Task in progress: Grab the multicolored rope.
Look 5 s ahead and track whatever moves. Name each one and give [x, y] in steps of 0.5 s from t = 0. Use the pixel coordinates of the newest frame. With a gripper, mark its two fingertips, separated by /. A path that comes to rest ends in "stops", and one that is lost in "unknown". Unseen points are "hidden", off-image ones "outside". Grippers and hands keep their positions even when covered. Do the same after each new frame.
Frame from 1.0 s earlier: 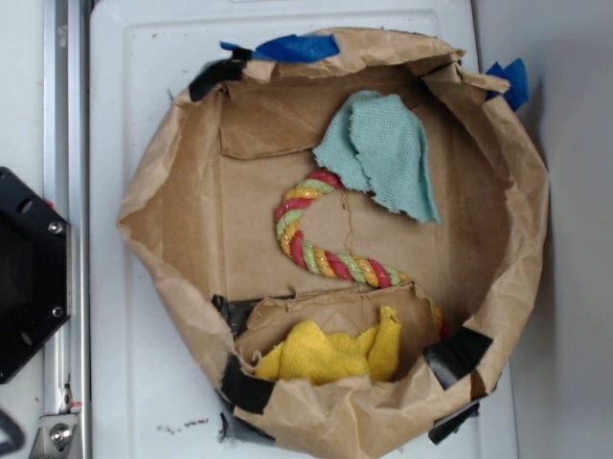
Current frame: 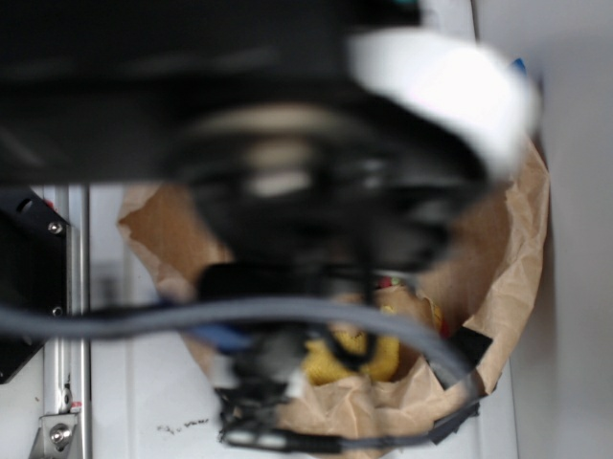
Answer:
black robot gripper: [254, 239]/[354, 249] [285, 231]/[377, 248] [315, 222]/[399, 247] [342, 206]/[418, 238] [316, 196]/[388, 226] [243, 233]/[314, 257] [213, 251]/[282, 268] [215, 257]/[284, 274] [225, 258]/[294, 275] [297, 225]/[364, 251] [324, 206]/[391, 235]

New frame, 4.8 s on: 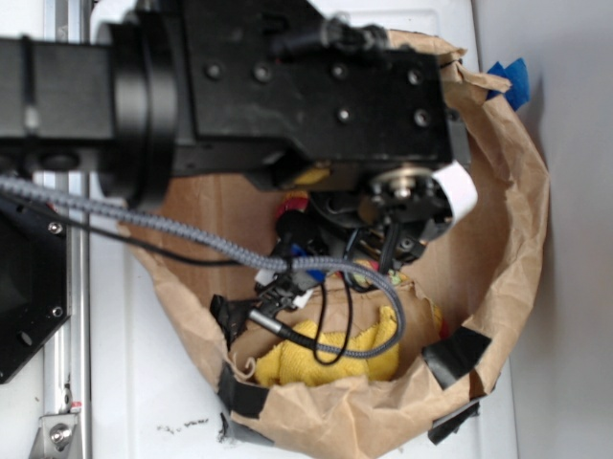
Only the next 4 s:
multicolored twisted rope: [335, 252] [335, 252] [335, 252] [335, 252] [331, 254] [334, 256] [337, 254] [335, 244] [336, 210]
black robot gripper: [324, 206]/[391, 235] [324, 206]/[391, 235] [292, 217]/[356, 240] [250, 247]/[311, 266] [250, 257]/[308, 275] [280, 250]/[333, 270] [306, 248]/[329, 257] [305, 236]/[327, 245] [324, 201]/[349, 212]

